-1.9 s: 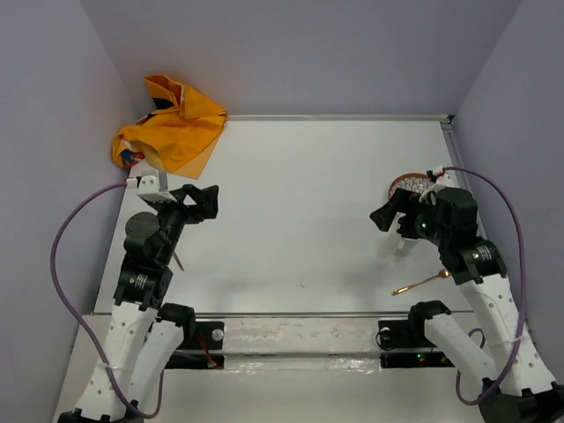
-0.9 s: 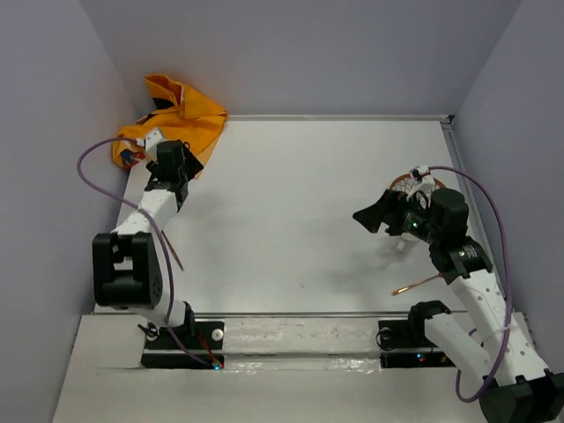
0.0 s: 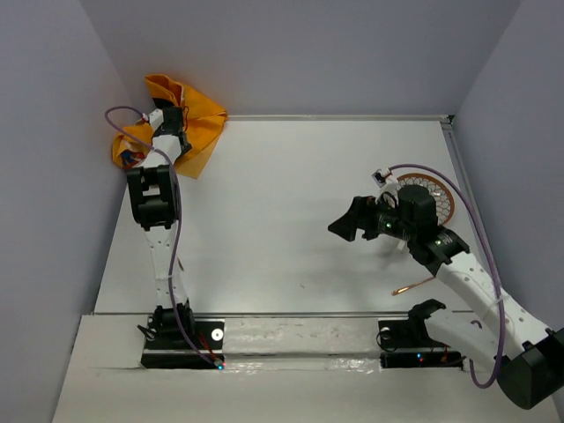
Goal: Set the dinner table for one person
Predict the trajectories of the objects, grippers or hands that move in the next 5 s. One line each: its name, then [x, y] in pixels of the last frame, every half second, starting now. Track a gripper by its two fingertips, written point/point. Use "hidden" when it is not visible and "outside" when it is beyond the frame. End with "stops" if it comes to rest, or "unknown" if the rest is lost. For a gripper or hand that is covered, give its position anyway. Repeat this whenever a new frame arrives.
orange Mickey placemat: [173, 129] [190, 138] [254, 168] [305, 182] [312, 182] [312, 182] [312, 182] [312, 182] [312, 182] [311, 182] [285, 184]
robot's left gripper: [174, 158]/[182, 152] [191, 161]/[191, 161] [297, 172]/[304, 168] [276, 125]/[283, 123] [299, 171]/[310, 173] [297, 160]/[307, 163] [301, 161]/[309, 163] [305, 164]/[311, 166] [304, 165]/[304, 165] [245, 150]/[245, 150] [204, 184]/[204, 184]
robot's right gripper: [328, 227]/[346, 222] [328, 223]/[346, 218] [324, 219]/[343, 215] [331, 219]/[331, 219] [335, 227]/[340, 226] [337, 229]/[342, 228] [337, 232]/[342, 231] [336, 233]/[341, 232] [337, 240]/[346, 240] [341, 242]/[351, 243] [339, 203]/[339, 203]

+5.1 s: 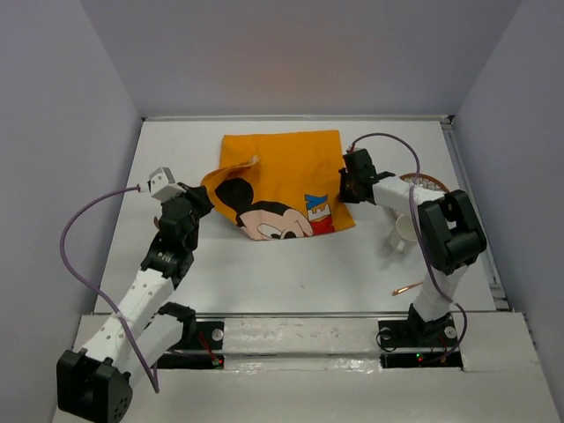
orange Mickey placemat: [281, 184] [279, 186] [279, 186] [279, 186] [289, 185] [284, 190] [274, 181] [276, 155] [283, 199] [283, 204] [284, 206]
robot's left gripper: [203, 186]/[203, 186] [205, 204]/[205, 204] [210, 205]/[210, 205] [211, 202]/[211, 202] [203, 183]/[203, 183] [142, 135]/[142, 135] [164, 122]/[164, 122] [162, 159]/[162, 159] [189, 213]/[189, 213] [194, 222]/[194, 222] [199, 225]/[199, 225]
robot's right gripper: [340, 199]/[343, 199] [352, 227]/[365, 229] [349, 220]/[357, 222] [349, 222]/[353, 222] [364, 197]/[364, 197] [412, 122]/[412, 122] [387, 110]/[387, 110] [379, 167]/[379, 167] [365, 231]/[365, 231] [369, 241]/[369, 241] [376, 239]/[376, 239]

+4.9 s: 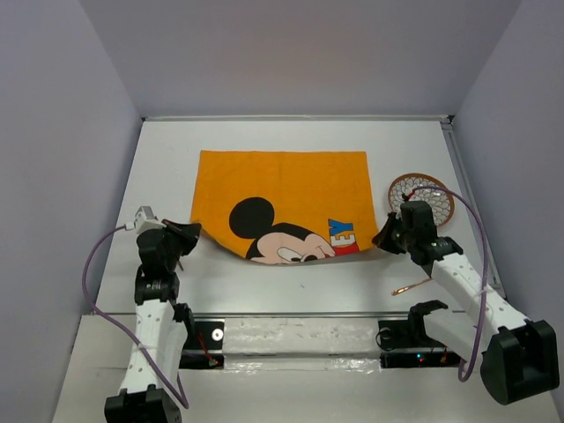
white mug: hidden hidden hidden [408, 232] [406, 228] [387, 200] [353, 159] [344, 164] stops
robot's left gripper: [197, 224]/[197, 224] [191, 226]/[207, 210] [182, 186]/[203, 177] [218, 196]/[244, 205] [215, 199]/[243, 209] [213, 199]/[240, 208] stops
robot's right gripper: [375, 239]/[375, 239] [369, 237]/[380, 241] [374, 200]/[392, 205] [398, 214]/[416, 219] [402, 224]/[402, 224] [384, 176]/[384, 176] [345, 146]/[345, 146] [335, 155]/[335, 155] [324, 153]/[348, 149] [441, 192]/[454, 209] [437, 214]/[444, 232]

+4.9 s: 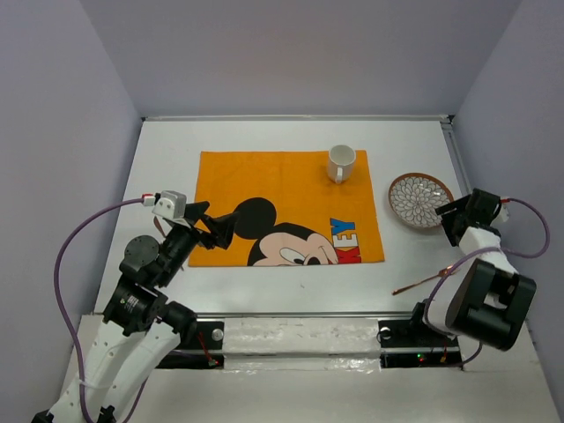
flower-patterned plate: [420, 200] [373, 196] [326, 192] [281, 200] [275, 199] [271, 198] [274, 203] stops
robot's left gripper: [210, 202]/[238, 212] [209, 202]/[238, 211] [209, 201]/[238, 209] [192, 197]/[223, 199] [191, 197]/[222, 198] [191, 197]/[222, 198] [191, 197]/[222, 198] [191, 197]/[222, 198] [191, 197]/[222, 199] [191, 204]/[221, 212] [176, 214]/[204, 224]
robot's right gripper: [439, 212]/[448, 231] [434, 215]/[434, 215] [440, 170]/[440, 170] [305, 207]/[305, 207] [295, 200]/[295, 200] [298, 198]/[298, 198] [301, 205]/[301, 205] [294, 201]/[308, 207] [316, 197]/[328, 200] [389, 240]/[407, 255] [408, 258]/[425, 279]

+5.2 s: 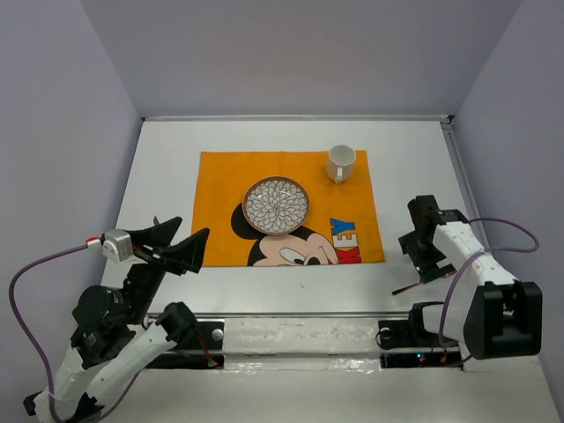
copper fork: [427, 279] [427, 279] [427, 274] [429, 257] [429, 239] [424, 233] [398, 216] [267, 183] [233, 201] [227, 209] [227, 210]
robot's left gripper: [180, 217]/[207, 227] [182, 218]/[208, 227] [182, 219]/[208, 228] [183, 218]/[209, 228] [187, 217]/[215, 224] [190, 215]/[219, 222] [190, 214]/[220, 219] [178, 211]/[210, 211] [173, 211]/[204, 209] [174, 210]/[206, 208] [169, 212]/[201, 206]
robot's right gripper: [408, 255]/[423, 281] [423, 264]/[424, 291] [424, 273]/[424, 283] [421, 253]/[424, 260] [421, 239]/[421, 239] [420, 235]/[420, 235] [410, 221]/[410, 221] [268, 184]/[268, 184] [226, 204]/[226, 204] [228, 211]/[228, 211] [219, 211]/[230, 212]

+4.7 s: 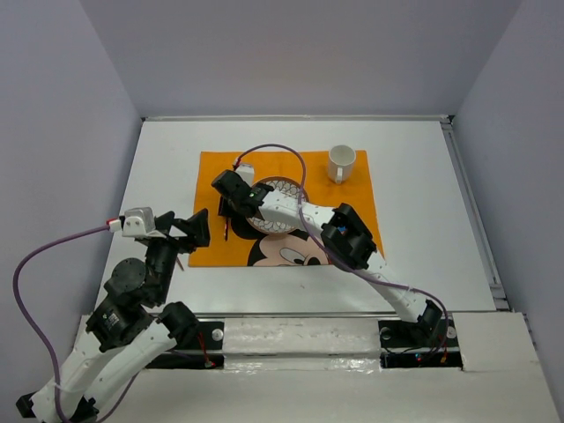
copper knife: [168, 242] [168, 242] [168, 242] [168, 242] [168, 242] [185, 221] [206, 195] [241, 173] [295, 192] [327, 202] [325, 203]
robot's left gripper: [173, 210]/[205, 208] [165, 214]/[197, 204] [149, 219]/[178, 203] [155, 239]/[177, 219] [162, 250]/[172, 241] [169, 238]/[169, 238] [166, 228]/[166, 228] [240, 174]/[240, 174] [322, 192]/[322, 192] [329, 201]/[329, 201] [325, 204]/[325, 204]
robot's right gripper: [223, 210]/[232, 211] [219, 210]/[231, 209] [271, 234]/[281, 230] [295, 229]/[304, 224] [308, 222]/[317, 218] [308, 223]/[317, 220] [313, 221]/[321, 218] [327, 208]/[336, 206] [359, 202]/[369, 202] stops

